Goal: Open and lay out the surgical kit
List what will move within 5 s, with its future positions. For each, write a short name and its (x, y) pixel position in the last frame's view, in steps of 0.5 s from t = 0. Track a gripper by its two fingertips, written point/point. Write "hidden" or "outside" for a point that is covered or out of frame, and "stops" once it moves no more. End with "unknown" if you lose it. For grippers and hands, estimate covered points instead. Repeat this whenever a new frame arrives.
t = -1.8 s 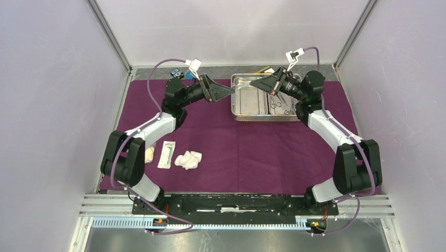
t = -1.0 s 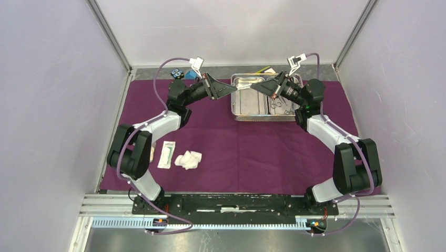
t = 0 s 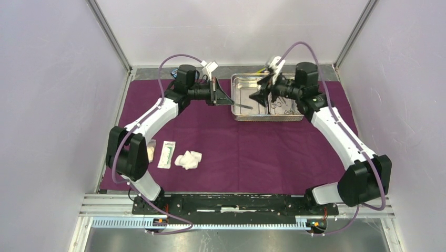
flat steel scalpel handle: (240, 105) (240, 117) (240, 119) (240, 119) (241, 120) (259, 126) (290, 140) (298, 148) (300, 151) (302, 154) (303, 155)
robot's left gripper: (234, 103)/(234, 103) (232, 114)/(232, 114) (234, 116)/(234, 116) (235, 117)/(235, 117) (235, 117)/(235, 117) (227, 101)/(234, 102) (222, 100)/(230, 100) stops
robot's right gripper: (249, 96)/(257, 83) (241, 121)/(244, 107) (238, 123)/(239, 114) (237, 122)/(238, 117) (238, 120)/(238, 119) (258, 132)/(259, 131) (289, 139)/(290, 139) (295, 148)/(297, 148) (297, 152)/(298, 152) (299, 155)/(300, 155) (301, 155)/(302, 155)

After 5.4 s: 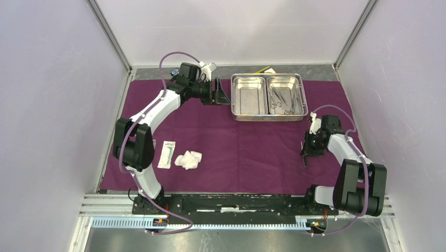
robot's left gripper: (222, 104)/(230, 103) (222, 104)/(230, 103) (223, 104)/(231, 103) (223, 104)/(231, 103) (223, 103)/(231, 102) (223, 103)/(231, 102) (224, 104)/(232, 103) (224, 104)/(232, 102) (214, 94)/(227, 96) (193, 84)/(208, 84) (178, 85)/(194, 83)
robot's right gripper: (301, 154)/(302, 155) (301, 154)/(302, 154) (303, 155)/(304, 155) (303, 155)/(304, 156) (303, 155)/(304, 156) (303, 155)/(305, 156) (303, 155)/(306, 156) (300, 141)/(308, 141) (291, 112)/(304, 108) (276, 98)/(289, 90) (258, 90)/(270, 80)

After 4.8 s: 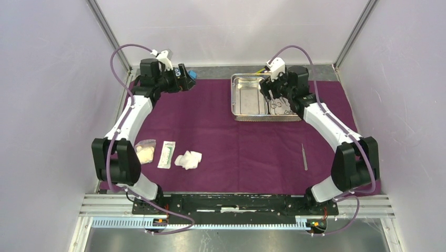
thin steel tweezers: (282, 97) hidden hidden (282, 97) (282, 97) (282, 97) (282, 97) (283, 96) (288, 91) (283, 82) (252, 97)
robot's left gripper: (180, 84)/(195, 83) (179, 88)/(194, 87) (179, 92)/(194, 93) (179, 96)/(194, 97) (178, 95)/(193, 96) (179, 95)/(194, 97) (179, 95)/(194, 96) (179, 95)/(194, 96) (179, 95)/(194, 96) (193, 90)/(206, 95) (223, 88)/(232, 96)
robot's right gripper: (261, 90)/(274, 81) (253, 97)/(264, 87) (263, 93)/(272, 86) (278, 91)/(285, 86) (282, 95)/(288, 92) (283, 97)/(286, 94) (282, 96)/(285, 95) (284, 96)/(285, 95) (287, 91)/(287, 91) (282, 71)/(282, 71) (248, 94)/(248, 94)

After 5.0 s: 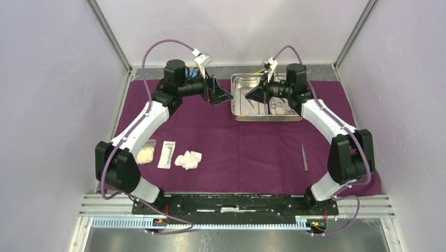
thin steel tweezers: (248, 100) (242, 109) (241, 109) (240, 109) (240, 109) (239, 109) (240, 109) (241, 109) (241, 109) (242, 109) (249, 115)
robot's left gripper: (224, 88)/(232, 96) (231, 93)/(238, 101) (236, 97)/(239, 102) (238, 99)/(239, 101) (238, 102)/(238, 102) (235, 101)/(235, 101) (236, 100)/(236, 100) (236, 100)/(236, 100) (236, 100)/(236, 100) (235, 99)/(237, 99) (230, 94)/(237, 96)
robot's right gripper: (247, 95)/(247, 95) (240, 105)/(240, 105) (239, 107)/(239, 106) (239, 107)/(239, 107) (239, 108)/(240, 107) (242, 101)/(245, 94) (238, 108)/(242, 100) (237, 108)/(239, 103) (237, 107)/(238, 105) (238, 106)/(239, 106) (247, 115)/(247, 115)

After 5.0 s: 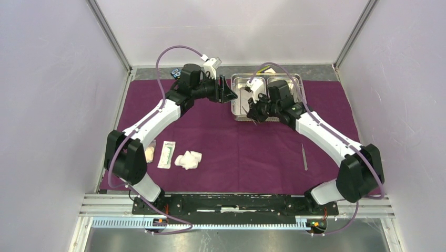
thin steel tweezers: (249, 116) (264, 133) (274, 151) (283, 157) (286, 157) stops
robot's left gripper: (230, 94)/(237, 96) (221, 91)/(229, 95) (217, 95)/(227, 99) stops
robot's right gripper: (248, 115)/(248, 115) (262, 132)/(262, 132) (272, 150)/(272, 150) (282, 157)/(282, 157) (285, 155)/(285, 155) stops

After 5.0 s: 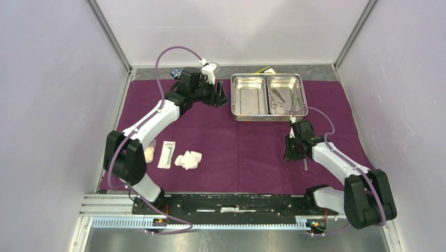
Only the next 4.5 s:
wider steel tweezers: (277, 94) (277, 94) (277, 94) (277, 94) (277, 94) (277, 94) (277, 94) (279, 92) (285, 85) (260, 96)
robot's left gripper: (219, 97)/(229, 100) (219, 97)/(229, 100) (219, 96)/(228, 100) (215, 93)/(228, 99) (208, 93)/(222, 99) (209, 95)/(223, 100) (210, 97)/(224, 102) (211, 97)/(224, 103) (211, 98)/(225, 103) (226, 92)/(237, 91)
robot's right gripper: (284, 158)/(287, 158) (284, 158)/(287, 158) (282, 146)/(288, 145) (279, 105)/(287, 103) (275, 85)/(283, 81) (276, 98)/(283, 93) (276, 95)/(281, 92) (279, 93)/(279, 93) (284, 82)/(284, 82) (258, 91)/(258, 91)

